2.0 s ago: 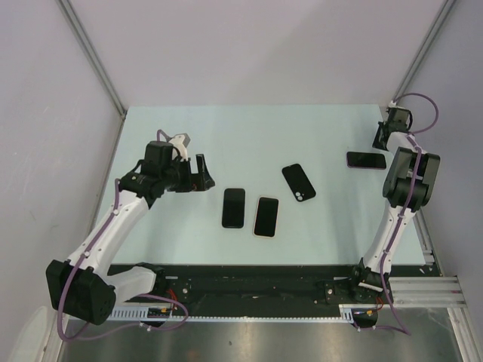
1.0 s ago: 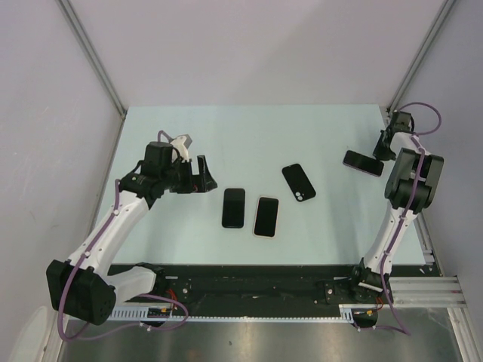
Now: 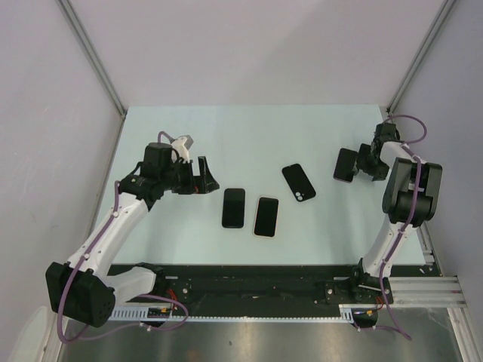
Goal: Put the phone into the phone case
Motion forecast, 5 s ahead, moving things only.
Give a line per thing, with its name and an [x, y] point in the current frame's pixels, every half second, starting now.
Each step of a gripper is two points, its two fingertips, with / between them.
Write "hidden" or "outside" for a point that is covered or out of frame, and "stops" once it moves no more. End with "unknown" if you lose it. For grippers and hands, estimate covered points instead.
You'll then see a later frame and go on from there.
purple-edged phone: [346, 165] [344, 164] [344, 164] [345, 164] [342, 170] [335, 183] stops
black phone case: [299, 183] [299, 183] [299, 183] [299, 183] [299, 183] [299, 183] [299, 183] [299, 183] [298, 182] [295, 182] [274, 174]
robot's left gripper: [196, 186]/[217, 185] [196, 186]/[217, 186] [196, 186]/[218, 186] [197, 186]/[218, 185] [198, 185]/[218, 184] [229, 153]/[249, 157] [277, 154]/[290, 161] [280, 161]/[290, 167] [282, 166]/[288, 169] [283, 168]/[283, 168] [246, 173]/[254, 170]
robot's right gripper: [356, 174]/[372, 179] [341, 154]/[363, 163] [337, 159]/[358, 168] [339, 159]/[356, 165] [334, 164]/[351, 168] [327, 178]/[344, 182] [326, 175]/[343, 181] [328, 173]/[344, 180] stops

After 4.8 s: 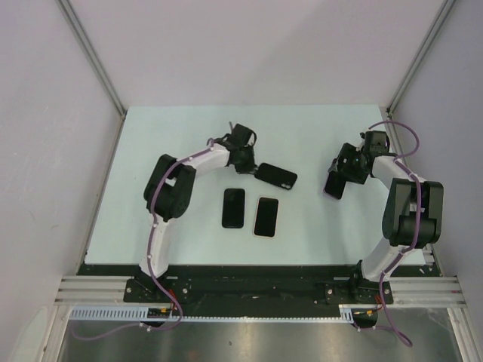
purple-edged phone: [337, 182] [335, 181] [334, 181] [334, 181] [334, 181] [332, 181] [330, 181] [306, 183] [300, 187] [300, 189] [302, 191]
black phone case: [275, 176] [271, 172] [267, 168] [267, 168] [270, 169] [285, 178] [297, 189] [298, 192] stops
robot's left gripper: [256, 173]/[256, 173] [251, 158]/[267, 157] [258, 152]/[271, 158] [253, 157]/[264, 163] [258, 167]/[258, 167] [273, 182]/[273, 182] [285, 196]/[287, 196] [276, 193]/[289, 190] [246, 176]/[266, 173] [243, 179]/[263, 177] [242, 180]/[262, 177]
robot's right gripper: [331, 171]/[346, 179] [329, 170]/[344, 177] [328, 169]/[343, 177] [328, 169]/[343, 176] [328, 169]/[343, 176] [327, 168]/[342, 176] [327, 169]/[343, 177] [300, 171]/[316, 177] [289, 176]/[305, 181] [293, 180]/[310, 185] [296, 181]/[312, 186]

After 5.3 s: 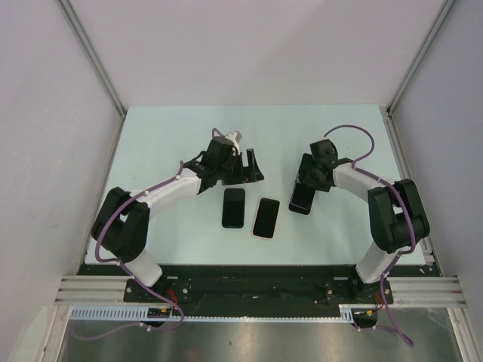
robot's left gripper: [243, 180]/[263, 177] [243, 181]/[263, 178] [249, 181]/[268, 179] [273, 181]/[288, 180] [287, 184]/[298, 184] [287, 191]/[293, 191] [297, 202]/[297, 202] [297, 214]/[297, 214] [297, 220]/[297, 220] [296, 214]/[296, 214] [293, 213]/[295, 214]
robot's right gripper: [298, 182]/[315, 187] [299, 183]/[316, 189] [296, 182]/[318, 190] [311, 177]/[330, 187] [316, 173]/[327, 180] [318, 169]/[323, 174] [319, 164]/[319, 164] [312, 171]/[312, 171] [309, 169]/[309, 169] [302, 173]/[303, 173] [307, 173]/[309, 173]

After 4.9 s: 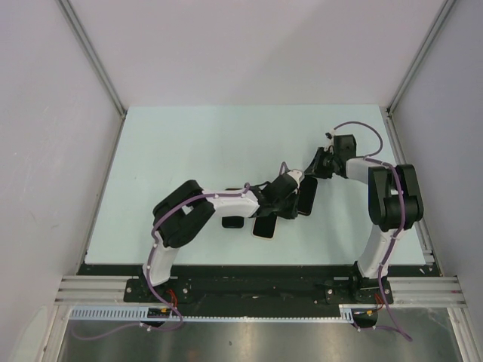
purple-edged phone: [305, 194] [303, 195] [303, 194] [303, 194] [303, 194] [302, 194] [301, 193] [301, 192] [299, 190] [283, 178] [279, 177]
black phone case: [305, 195] [303, 195] [303, 195] [303, 195] [303, 195] [302, 194] [301, 193] [301, 193] [299, 190] [283, 178] [279, 177]
robot's left gripper: [295, 213]/[296, 213] [282, 193]/[295, 195] [281, 191]/[294, 192] [286, 193]/[297, 193] [291, 194]/[297, 194] [292, 194]/[298, 194] [292, 194]/[297, 194] [292, 195]/[298, 194] [276, 179]/[289, 177] [252, 175]/[265, 174] [257, 173]/[263, 170]
robot's right gripper: [306, 173]/[307, 173] [314, 176]/[320, 179] [314, 182]/[317, 185] [312, 181]/[316, 184] [311, 183]/[320, 190] [306, 183]/[314, 190] [304, 182]/[306, 190] [304, 187]/[305, 190] [302, 185]/[302, 187] [285, 173]/[285, 174] [281, 171]/[280, 173]

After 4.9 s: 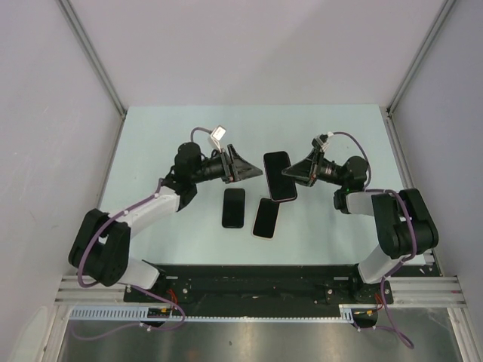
purple-edged phone: [280, 176] [275, 179] [275, 182] [275, 181] [275, 181] [273, 183] [274, 183] [276, 180] [279, 179] [282, 181] [280, 191]
black phone case: [280, 176] [275, 179] [275, 182] [275, 181] [275, 181] [273, 183] [274, 183] [276, 180] [279, 179] [282, 181] [280, 191]
robot's left gripper: [255, 173]/[262, 171] [262, 170]/[263, 169] [263, 171]/[263, 171] [264, 173]/[267, 172] [265, 171]/[264, 171] [265, 173]/[265, 173] [265, 174]/[265, 174] [265, 187]/[268, 187] [274, 194]/[274, 194] [273, 196]/[276, 196] [265, 184]/[270, 185]
robot's right gripper: [282, 171]/[281, 173] [276, 174]/[276, 175] [275, 175]/[274, 177] [274, 176]/[274, 176] [275, 175]/[274, 175] [275, 173]/[272, 178] [273, 175]/[272, 176] [275, 172]/[275, 172] [279, 171]/[278, 172] [281, 174]/[281, 174] [279, 183]/[279, 183]

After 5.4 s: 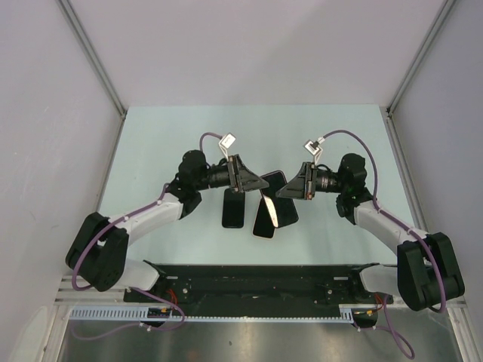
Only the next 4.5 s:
purple-edged phone: [278, 199] [277, 193] [276, 187] [275, 184] [275, 190] [275, 192] [273, 194] [262, 194] [228, 190] [208, 195]
black phone case: [278, 199] [277, 193] [276, 187] [275, 184] [275, 190] [275, 192] [273, 194] [262, 194] [228, 190] [208, 195]
robot's left gripper: [264, 182]/[268, 183] [264, 183]/[264, 183] [261, 186]/[266, 187] [272, 191]/[272, 191] [270, 196]/[270, 197] [270, 198]/[270, 198] [267, 200]/[268, 200] [267, 202]/[267, 202] [221, 195]/[222, 195] [205, 203]/[206, 203]
robot's right gripper: [276, 193]/[276, 193] [275, 194]/[276, 194] [274, 183]/[274, 183] [274, 176]/[274, 176] [281, 171]/[280, 172] [283, 172]/[283, 172] [279, 177]/[281, 176] [280, 179]/[283, 177] [298, 173]/[311, 176] [299, 179]/[311, 186]

